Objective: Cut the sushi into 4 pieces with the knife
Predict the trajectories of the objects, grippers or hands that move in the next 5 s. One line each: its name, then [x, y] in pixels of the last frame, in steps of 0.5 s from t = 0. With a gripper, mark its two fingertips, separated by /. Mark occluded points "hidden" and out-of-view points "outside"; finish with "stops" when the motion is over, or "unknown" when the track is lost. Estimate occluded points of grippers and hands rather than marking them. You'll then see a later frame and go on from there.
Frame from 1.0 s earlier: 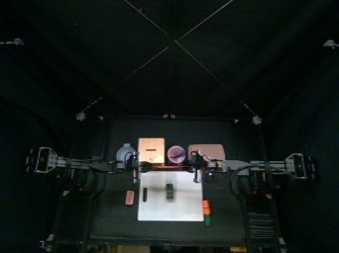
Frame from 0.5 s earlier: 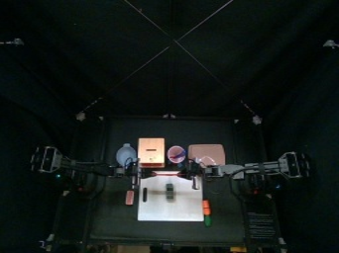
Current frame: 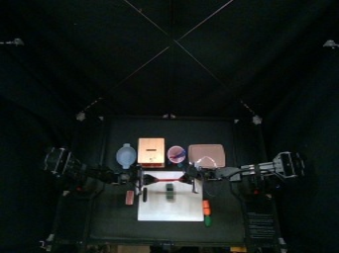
red toy knife: [167, 180] [169, 183] [170, 185] [170, 185] [170, 187] [169, 187] [169, 183] [169, 185] [169, 190] stops
sushi piece with red filling: [169, 186] [169, 186] [169, 186] [169, 186] [170, 186] [170, 183] [169, 179] stops
robot's left gripper: [156, 178]/[156, 179] [160, 184]/[160, 185] [160, 184]/[160, 185] [160, 185]/[160, 185] [159, 186]/[159, 187] [160, 186]/[160, 187] [160, 180]/[160, 181] [159, 183]/[159, 184] [159, 189]/[159, 189] [160, 191]/[160, 191] [159, 192]/[159, 192]
robot's right gripper: [181, 182]/[181, 182] [182, 186]/[182, 186] [182, 187]/[182, 186] [182, 187]/[182, 187] [181, 189]/[181, 188] [181, 189]/[181, 189] [181, 184]/[181, 184] [182, 187]/[182, 187] [182, 192]/[182, 191] [182, 193]/[182, 192] [182, 194]/[182, 194]

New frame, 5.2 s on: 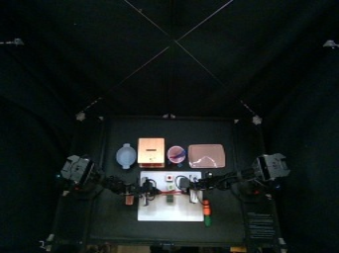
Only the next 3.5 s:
red toy knife: [169, 193] [170, 191] [171, 186] [170, 192] [170, 195] [171, 197] [171, 200] [171, 203]
robot's left gripper: [159, 192]/[159, 192] [159, 190]/[159, 191] [160, 184]/[160, 185] [158, 190]/[158, 191] [159, 197]/[159, 197] [159, 197]/[159, 198] [159, 197]/[159, 197] [160, 202]/[160, 202]
robot's right gripper: [182, 195]/[182, 194] [182, 192]/[182, 192] [181, 188]/[181, 188] [181, 194]/[181, 193] [182, 198]/[182, 198] [182, 199]/[182, 199] [182, 200]/[182, 199] [182, 203]/[182, 203]

